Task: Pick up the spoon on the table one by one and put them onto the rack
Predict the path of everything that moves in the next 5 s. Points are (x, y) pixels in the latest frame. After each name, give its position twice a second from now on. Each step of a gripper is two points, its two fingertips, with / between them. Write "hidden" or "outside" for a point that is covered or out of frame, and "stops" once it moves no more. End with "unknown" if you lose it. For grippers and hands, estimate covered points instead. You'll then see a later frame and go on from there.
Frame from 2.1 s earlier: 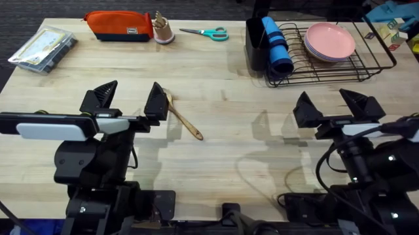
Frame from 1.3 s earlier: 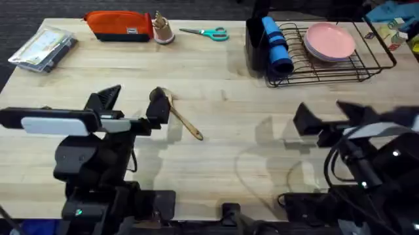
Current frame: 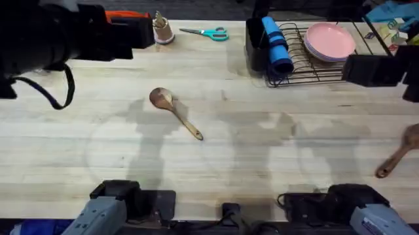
robot's right gripper: (349, 61)/(398, 62) (375, 73)/outside outside outside outside outside (415, 142)/outside (410, 137)/outside (400, 130)/outside (397, 135)/(414, 162) (408, 149)/(408, 149)

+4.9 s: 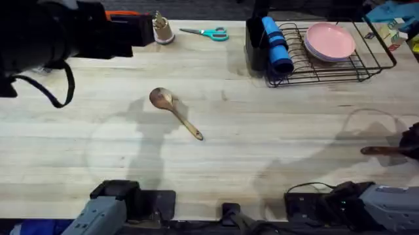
dark wooden spoon: (398, 151) (392, 141) (393, 133) (404, 95) (380, 52) (312, 11) (286, 6) (271, 9) (259, 16) (255, 21) hidden
robot's right gripper: (408, 149)/(408, 149) (397, 140)/(397, 140) (394, 133)/(394, 133) outside outside outside outside outside outside outside outside

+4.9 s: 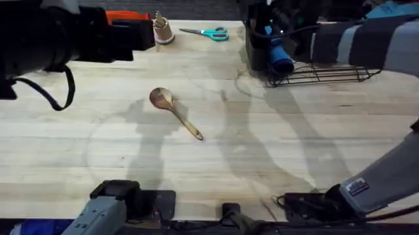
robot's left gripper: (93, 28)/(140, 30) (93, 28)/(140, 30) (93, 28)/(140, 30) (93, 31)/(140, 33) (93, 31)/(140, 32) (94, 39)/(138, 30) (101, 74)/(131, 43) (126, 88)/(148, 57) (136, 93)/(162, 65) (148, 108)/(171, 83) (152, 113)/(173, 90)
robot's right gripper: outside outside (268, 21)/(308, 4) (287, 54)/(328, 39) (286, 58)/(327, 43) stops

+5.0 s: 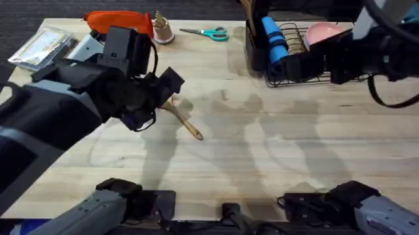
light wooden spoon: (174, 111) (174, 111) (174, 111) (174, 111) (174, 111) (175, 113) (174, 115) (175, 112) (182, 89) (199, 55) (224, 27)
robot's left gripper: (152, 113)/(173, 90) (162, 119)/(184, 100) (163, 120)/(184, 101) (162, 123)/(184, 104) (157, 127)/(179, 109) (167, 118)/(177, 111) (172, 114)/(172, 113) (174, 109)/(174, 109) (177, 87)/(177, 87) (198, 46)/(198, 45) (222, 6)/(222, 6)
robot's right gripper: (286, 58)/(327, 43) (286, 58)/(327, 44) (286, 59)/(327, 44) (286, 59)/(327, 44) (285, 62)/(325, 47) (285, 62)/(324, 47) (285, 62)/(324, 47) (285, 62)/(324, 47) (291, 52)/(334, 38) (301, 48)/(346, 33) (301, 48)/(347, 32)

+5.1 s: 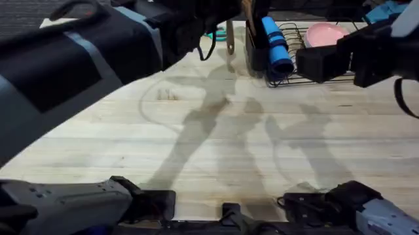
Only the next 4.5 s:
light wooden spoon: (229, 20) (244, 10) (250, 10) (251, 16) (251, 22) stops
robot's left gripper: outside outside outside outside (259, 17)/(260, 17) (257, 26)/(257, 26) (249, 28)/(263, 28) (241, 14)/(269, 15) (216, 16)/(253, 19) (161, 28)/(201, 30)
robot's right gripper: (301, 48)/(347, 32) (301, 48)/(347, 32) (301, 48)/(347, 32) (301, 48)/(347, 32) (301, 48)/(347, 32) (301, 48)/(347, 32) (301, 48)/(347, 32) (301, 48)/(347, 32) (300, 58)/(345, 42) (300, 59)/(345, 44)

